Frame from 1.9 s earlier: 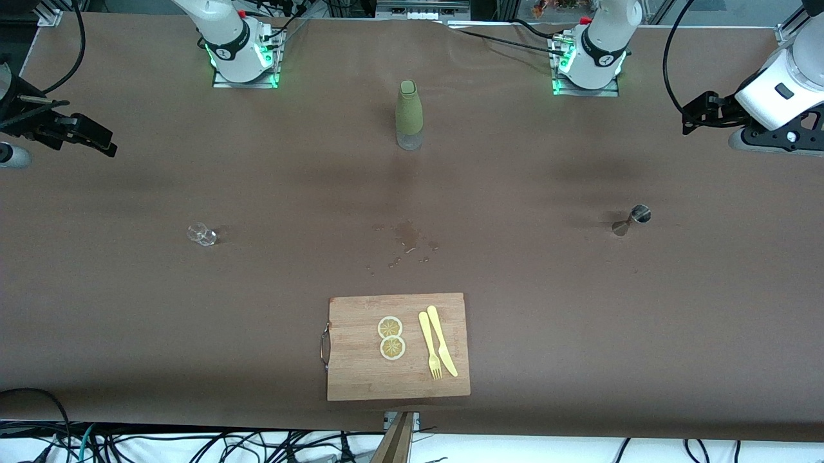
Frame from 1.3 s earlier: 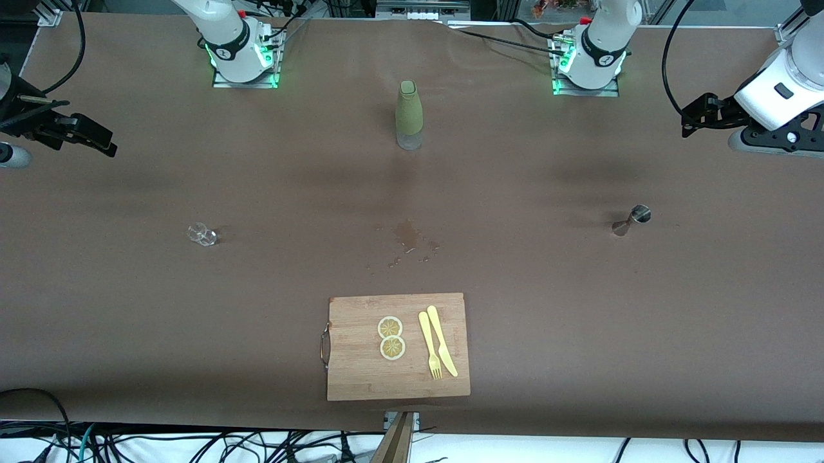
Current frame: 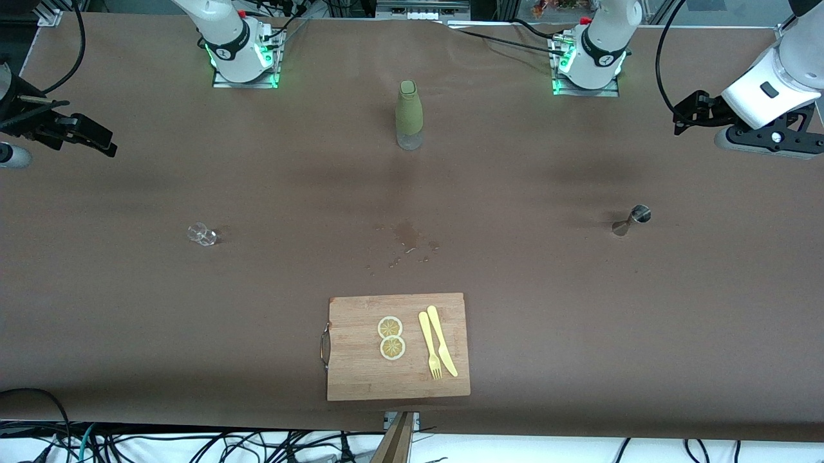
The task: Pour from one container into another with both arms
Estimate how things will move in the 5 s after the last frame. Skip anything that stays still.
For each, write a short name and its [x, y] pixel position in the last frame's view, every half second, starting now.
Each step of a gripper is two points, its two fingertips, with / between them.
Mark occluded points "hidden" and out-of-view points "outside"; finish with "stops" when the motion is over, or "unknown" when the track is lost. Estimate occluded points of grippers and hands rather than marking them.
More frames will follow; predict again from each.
robot's left gripper: [678, 130]/[730, 137] [705, 133]/[758, 144] [759, 136]/[812, 149] [806, 134]/outside outside outside [820, 161]/outside [786, 176]/[796, 213] [747, 192]/[751, 228] [701, 205]/[702, 240] [672, 213]/[672, 246]
robot's right gripper: [62, 146]/[112, 152] [62, 146]/[112, 152] [62, 146]/[112, 153] [77, 155]/[127, 155] [72, 177]/[115, 153] [95, 207]/[115, 172] [132, 237]/[139, 200] [167, 250]/[172, 216] [185, 251]/[188, 218] [199, 252]/[201, 219] [203, 250]/[204, 222]

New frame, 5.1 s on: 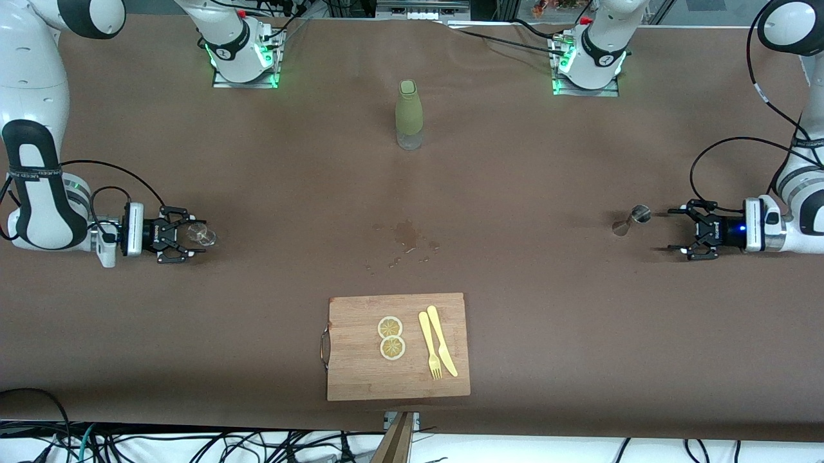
small clear glass cup: [201, 234] [203, 235] [205, 239] [219, 244] [242, 245] [280, 242] [302, 242] [321, 241] hidden hidden hidden
metal jigger: [632, 220] [632, 220] [632, 220] [632, 220] [632, 220] [631, 220] [627, 223] [602, 229] [557, 232] [511, 236] [474, 239]
robot's left gripper: [668, 213]/[668, 246] [650, 209]/[650, 242] [634, 208]/[634, 240] [622, 208]/[622, 240] [616, 210]/[616, 236] [612, 220]/[612, 226] [611, 224]/[611, 228] [583, 229]/[583, 233] [539, 232]/[539, 236] [491, 239]/[491, 242] [456, 244]/[457, 247]
robot's right gripper: [204, 249]/[205, 223] [207, 244]/[207, 227] [208, 247]/[208, 230] [221, 255]/[219, 237] [249, 256]/[248, 236] [283, 250]/[284, 230] [302, 254]/[305, 233] [317, 252]/[322, 231] [345, 239]/[351, 218] [377, 217]/[383, 197] [395, 205]/[401, 187]

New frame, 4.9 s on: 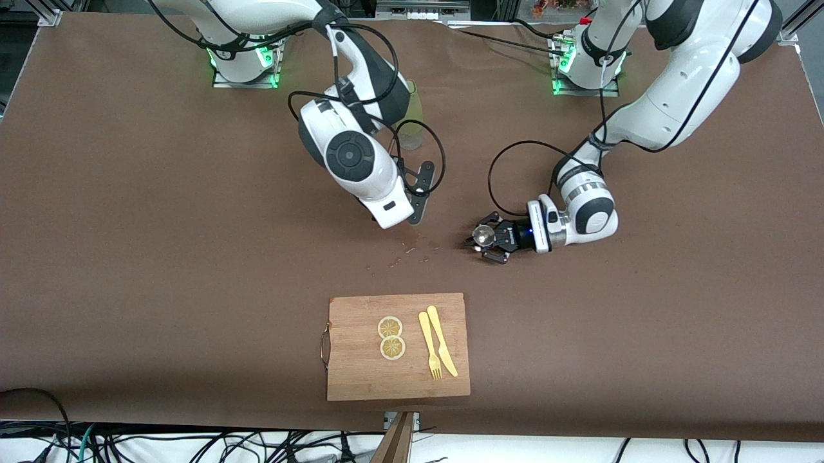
small clear glass cup: hidden hidden [440, 211] [434, 219] [427, 227] [421, 232] [419, 229] stops
metal jigger: [482, 239] [455, 238] [440, 237] [435, 236] [432, 235] [428, 232] stops
robot's left gripper: [464, 244]/[465, 247] [438, 244]/[439, 247] [424, 243]/[425, 246] [417, 239]/[418, 242] [412, 238]/[414, 241] [408, 235]/[409, 238] stops
robot's right gripper: [392, 208]/[397, 189] [402, 204]/[408, 186] [408, 200]/[414, 182] [402, 205]/[410, 188] [394, 216]/[402, 199] [390, 231]/[399, 214] [390, 225]/[398, 209] [391, 224]/[398, 207] [391, 225]/[397, 208] stops

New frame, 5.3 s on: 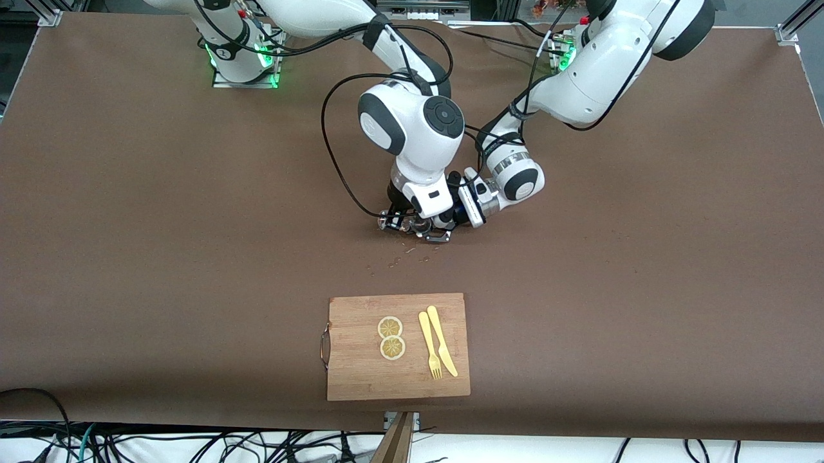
small clear glass cup: [417, 224] [417, 223] [418, 223] [419, 223] [419, 223] [413, 223] [365, 230] [318, 236] [275, 238] [243, 230] [212, 223]
metal jigger: [426, 230] [425, 229] [425, 229] [425, 229] [425, 229] [426, 230] [438, 238] [450, 245] [468, 250] [500, 247] [532, 244]
robot's left gripper: [405, 234]/[406, 237] [403, 233]/[404, 236] [403, 233]/[405, 236] [403, 233]/[405, 236] [404, 234]/[405, 236] [404, 234]/[405, 237] [408, 238]/[409, 241] [424, 252]/[425, 255] [450, 264]/[452, 267] [482, 266]/[483, 270] [509, 256]/[510, 259]
robot's right gripper: [388, 231]/[393, 215] [389, 232]/[393, 216] [391, 231]/[395, 215] [394, 227]/[397, 211] [394, 227]/[397, 211] [399, 227]/[404, 210] [382, 241]/[389, 222] [330, 257]/[339, 236] [268, 246]/[279, 226] [221, 243]/[231, 223] [207, 233]/[215, 215]

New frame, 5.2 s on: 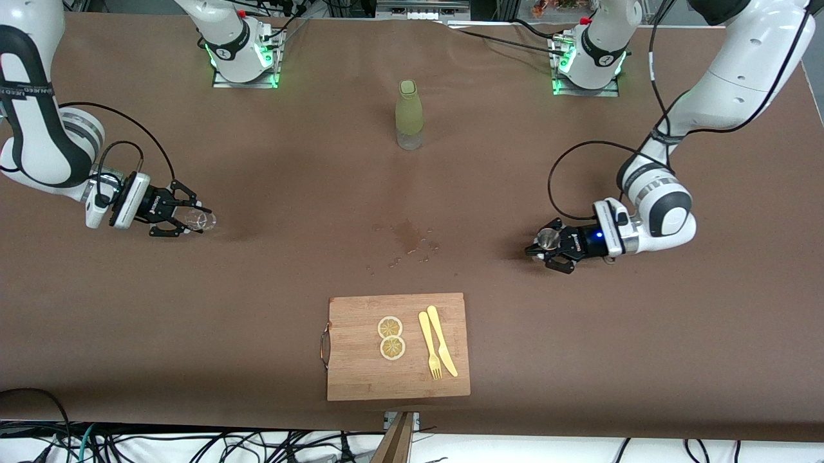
metal jigger: [543, 243] [580, 229] [616, 220] [632, 220] [637, 222] stops
robot's left gripper: [525, 252]/[526, 255] [562, 236]/[562, 240] [595, 223]/[596, 226] [617, 224]/[617, 228] [621, 226]/[621, 229] [620, 228]/[620, 231] [616, 227]/[617, 230] [617, 219]/[619, 237] [634, 214]/[639, 245] [665, 209]/[666, 240] [714, 200]/[713, 236]
robot's right gripper: [202, 230]/[210, 213] [201, 236]/[209, 220] [204, 245]/[212, 229] [199, 253]/[212, 228] [179, 254]/[195, 225] [147, 242]/[164, 211] [129, 230]/[151, 202] [142, 216]/[176, 197] [146, 189]/[188, 186] [95, 130]/[144, 133] [41, 130]/[92, 137]

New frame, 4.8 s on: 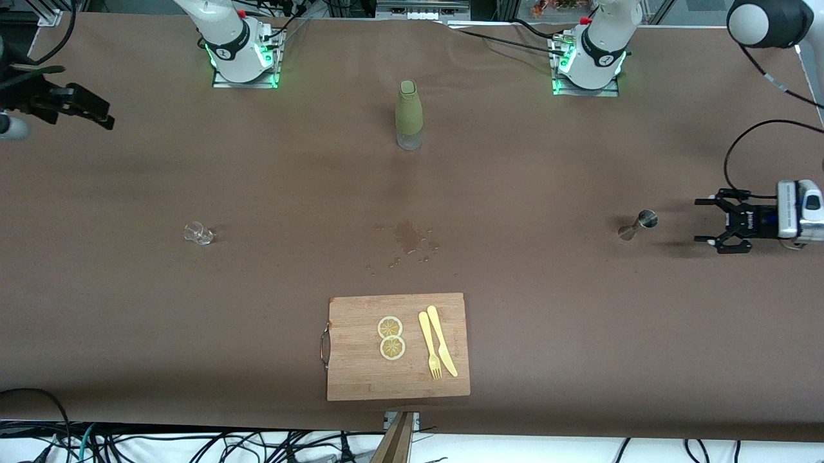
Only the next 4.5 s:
robot's left gripper: [694, 204]/[694, 238] [728, 194]/[728, 234] [701, 196]/[700, 238] [673, 196]/[683, 236] [662, 193]/[680, 230] [655, 190]/[683, 220] [661, 170]/[701, 192] [675, 151]/[723, 163] [680, 146]/[729, 155] [683, 145]/[733, 151]
robot's right gripper: [58, 120]/[110, 126] [54, 142]/[104, 148] [53, 149]/[104, 155] [51, 154]/[102, 160] stops

